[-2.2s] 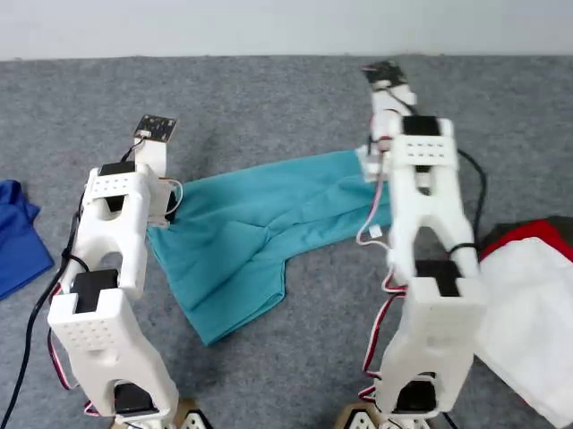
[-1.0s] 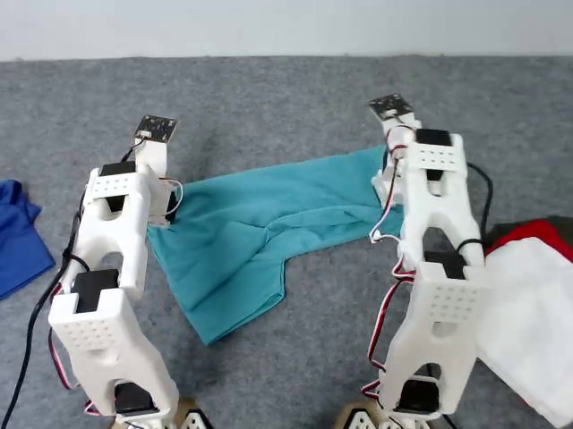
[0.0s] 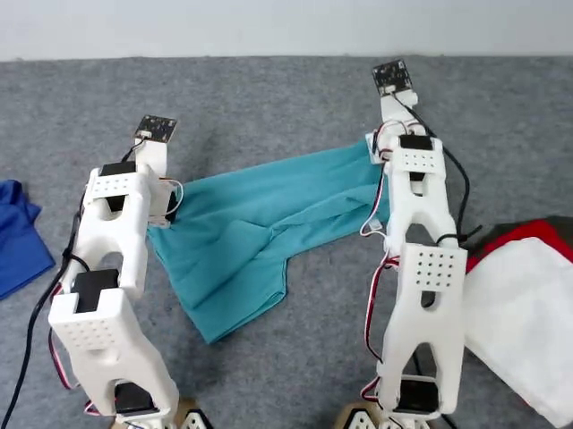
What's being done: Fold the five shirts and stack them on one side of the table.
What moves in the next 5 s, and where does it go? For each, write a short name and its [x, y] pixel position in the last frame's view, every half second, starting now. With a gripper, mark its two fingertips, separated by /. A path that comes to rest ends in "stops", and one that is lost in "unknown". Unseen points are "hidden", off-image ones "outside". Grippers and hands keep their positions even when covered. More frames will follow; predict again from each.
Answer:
left gripper: [146, 220]/[154, 222] [152, 221]/[160, 223] [168, 224]/[175, 226] [183, 228]/[191, 230] [199, 231]/[206, 234] [191, 246]/[198, 249] [185, 258]/[192, 261] [185, 258]/[192, 261] [186, 262]/[193, 265] [186, 274]/[193, 277] [186, 273]/[193, 276]
right gripper: [380, 161]/[387, 160] [395, 149]/[402, 147] [397, 152]/[404, 150] [398, 154]/[406, 152] [400, 156]/[407, 155] [384, 171]/[391, 169] [374, 193]/[382, 192] [389, 235]/[396, 234] [386, 224]/[393, 223] [403, 221]/[410, 220] [416, 235]/[423, 235]

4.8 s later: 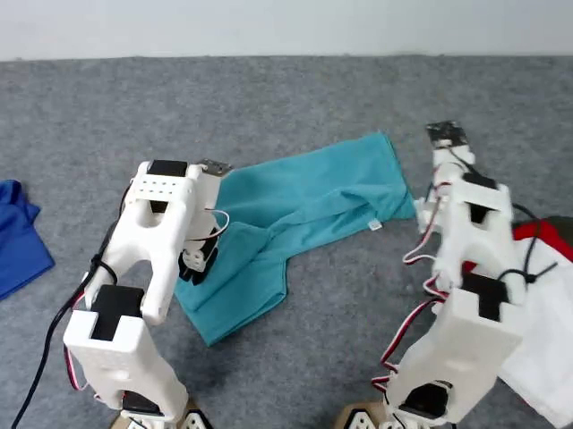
left gripper: [186, 276]/[193, 279] [186, 269]/[193, 272] [188, 267]/[195, 269] [189, 264]/[197, 267] [190, 264]/[197, 266] [190, 264]/[197, 266] [192, 265]/[199, 268] [195, 254]/[202, 257] [197, 234]/[204, 237] [201, 217]/[208, 220] [202, 205]/[209, 207]
right gripper: [426, 228]/[433, 228] [400, 247]/[407, 246] [388, 227]/[396, 226] [377, 208]/[384, 207] [394, 209]/[401, 208] [416, 214]/[423, 213] [428, 225]/[435, 224] [424, 233]/[431, 232] [412, 236]/[419, 235] [405, 239]/[412, 237] [405, 239]/[412, 237]

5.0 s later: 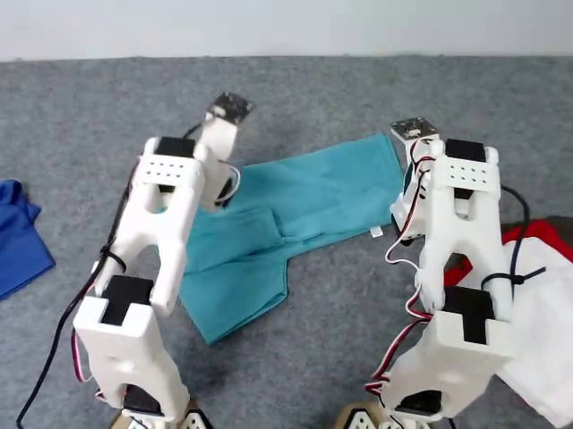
left gripper: [202, 205]/[209, 207] [202, 261]/[209, 265] [198, 317]/[205, 322] [196, 342]/[203, 347] [196, 334]/[207, 342] [197, 326]/[214, 337] [199, 341]/[211, 349] [202, 338]/[207, 342] [202, 324]/[207, 328] [198, 308]/[204, 312] [188, 289]/[194, 293]
right gripper: [405, 239]/[412, 237] [407, 240]/[414, 238] [410, 243]/[417, 241] [411, 245]/[418, 243] [411, 245]/[418, 243] [411, 245]/[418, 243] [411, 245]/[418, 243] [411, 245]/[418, 243] [411, 245]/[418, 243] [409, 246]/[416, 245] [403, 250]/[410, 248]

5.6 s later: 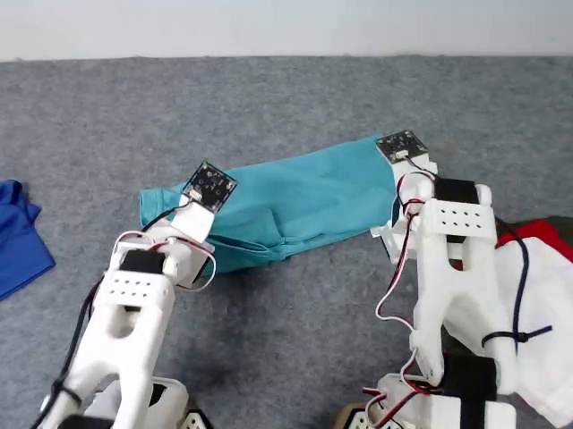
teal shirt: [273, 209] [273, 209] [273, 209] [273, 209] [273, 209] [273, 209] [273, 209] [273, 209] [271, 209] [265, 210] [260, 211]
left gripper: [176, 265]/[182, 269] [180, 242]/[186, 245] [182, 234]/[188, 237] [178, 230]/[184, 233] [171, 222]/[178, 225] [164, 214]/[171, 216] [159, 229]/[169, 231] [154, 243]/[168, 246] [145, 252]/[160, 255] [128, 253]/[144, 255] [111, 255]/[128, 255]
right gripper: [397, 255]/[404, 253] [397, 255]/[404, 253] [397, 255]/[405, 253] [378, 258]/[386, 255] [347, 262]/[354, 259] [315, 267]/[322, 263] [349, 246]/[357, 243] [383, 225]/[391, 223] [395, 210]/[402, 208] [372, 202]/[378, 200] [349, 194]/[355, 192]

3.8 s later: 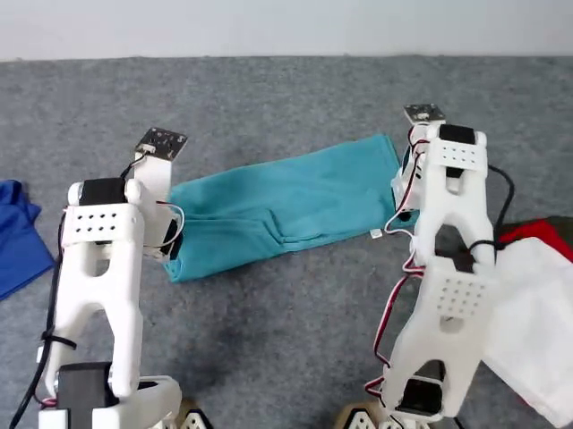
teal shirt: [273, 209] [267, 210] [262, 211] [244, 214] [227, 218] [225, 216] [221, 218] [217, 221] [219, 219] [238, 211] [254, 213]
left gripper: [151, 251]/[167, 255] [135, 253]/[150, 255] [118, 254]/[134, 255] [93, 262]/[110, 260] [83, 269]/[99, 265] [83, 271]/[99, 267] [83, 271]/[99, 267] [84, 272]/[100, 269] [92, 273]/[108, 270] [160, 275]/[175, 279] [203, 252]/[216, 261]
right gripper: [404, 213]/[412, 211] [381, 205]/[388, 203] [358, 197]/[364, 195] [279, 209]/[284, 206] [207, 235]/[211, 231] [228, 208]/[233, 204] [221, 204]/[226, 199] [192, 221]/[196, 217] [215, 203]/[220, 199] [301, 170]/[307, 167] [361, 166]/[367, 164]

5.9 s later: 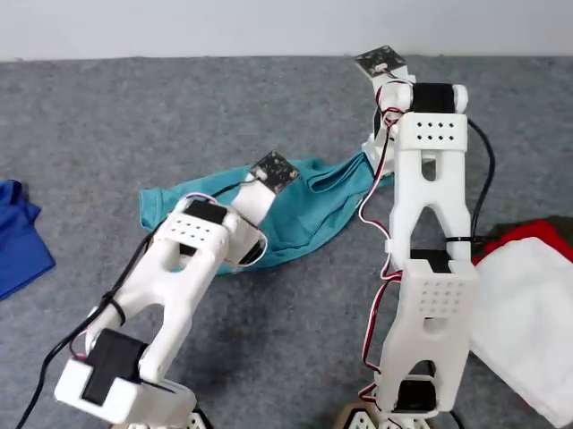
teal shirt: [258, 214] [256, 217] [266, 213] [272, 213] [278, 217] [278, 217] [278, 217] [278, 217] [278, 217] [282, 214] [286, 210]
left gripper: [225, 262]/[234, 269] [241, 239]/[248, 244] [234, 231]/[241, 237] [230, 256]/[237, 262] [230, 264]/[237, 269] stops
right gripper: [376, 173]/[381, 171] [375, 188]/[381, 186] [382, 186]/[388, 185] [409, 197]/[416, 196] [409, 213]/[421, 211] [361, 189]/[376, 185] [332, 196]/[346, 191] [325, 204]/[339, 199] [337, 202]/[346, 199] [354, 181]/[360, 179] [374, 159]/[381, 157]

